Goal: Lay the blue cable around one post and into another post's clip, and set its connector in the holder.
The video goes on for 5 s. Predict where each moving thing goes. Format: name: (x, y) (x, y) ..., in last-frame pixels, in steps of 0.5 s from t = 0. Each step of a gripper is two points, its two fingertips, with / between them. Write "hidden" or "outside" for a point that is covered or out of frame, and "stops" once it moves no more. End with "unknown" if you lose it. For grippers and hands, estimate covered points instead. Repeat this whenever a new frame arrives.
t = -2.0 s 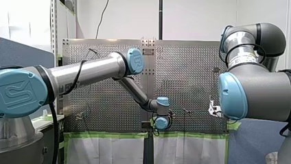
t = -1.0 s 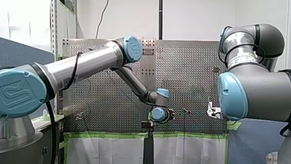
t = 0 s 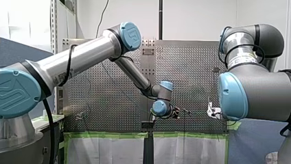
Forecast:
left gripper: (179, 109)/(179, 117) (181, 110)/(180, 118) (182, 110)/(181, 118) (179, 108)/(179, 115) (174, 102)/(173, 108) (167, 97)/(166, 102) (151, 96)/(150, 98) (145, 94)/(144, 96) (131, 91)/(130, 93) (122, 90)/(120, 91) (116, 78)/(115, 79)

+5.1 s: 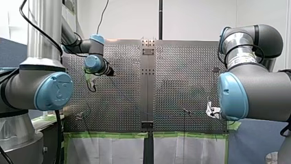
blue cable with connector: (129, 101) (129, 101) (129, 101) (129, 101) (129, 102) (129, 102) (129, 102) (129, 102) (129, 101) (130, 99) (130, 95)
left gripper: (115, 75)/(115, 76) (104, 63)/(103, 64) (92, 60)/(91, 62) (84, 62)/(83, 64) (83, 64)/(82, 65) (84, 66)/(84, 68) (86, 65)/(86, 67) stops
right gripper: (214, 110)/(214, 112) (214, 110)/(214, 112) (214, 110)/(214, 112) (213, 110)/(213, 113) (213, 110)/(213, 113) (213, 111)/(213, 113) (212, 111)/(212, 113) (212, 111)/(212, 113) (211, 110)/(211, 113) (210, 104)/(210, 107) (210, 95)/(210, 98)

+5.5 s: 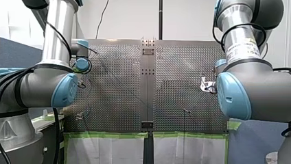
blue cable with connector: (131, 92) (133, 87) (134, 84) stops
right gripper: (209, 86)/(209, 88) (209, 78)/(209, 81) (211, 72)/(211, 75) (215, 68)/(215, 71) stops

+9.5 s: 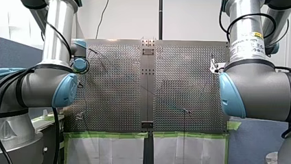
left gripper: (87, 65)/(86, 67) (87, 65)/(86, 67) (88, 65)/(85, 67) (89, 64)/(84, 66) (88, 62)/(84, 64) (89, 61)/(86, 63) (93, 58)/(91, 60) (90, 50)/(88, 52) (88, 42)/(87, 43) (90, 32)/(89, 34) (92, 26)/(91, 27)

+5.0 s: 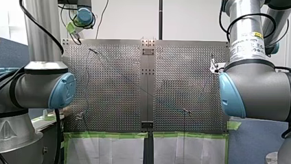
left gripper: (92, 26)/(91, 27) (92, 39)/(91, 39) (91, 45)/(90, 46) (89, 49)/(88, 49) (86, 53)/(85, 53) (84, 55)/(82, 55) (83, 52)/(82, 52) (83, 50)/(82, 50) (83, 49)/(82, 49) (83, 49)/(82, 49) (87, 50)/(85, 50)

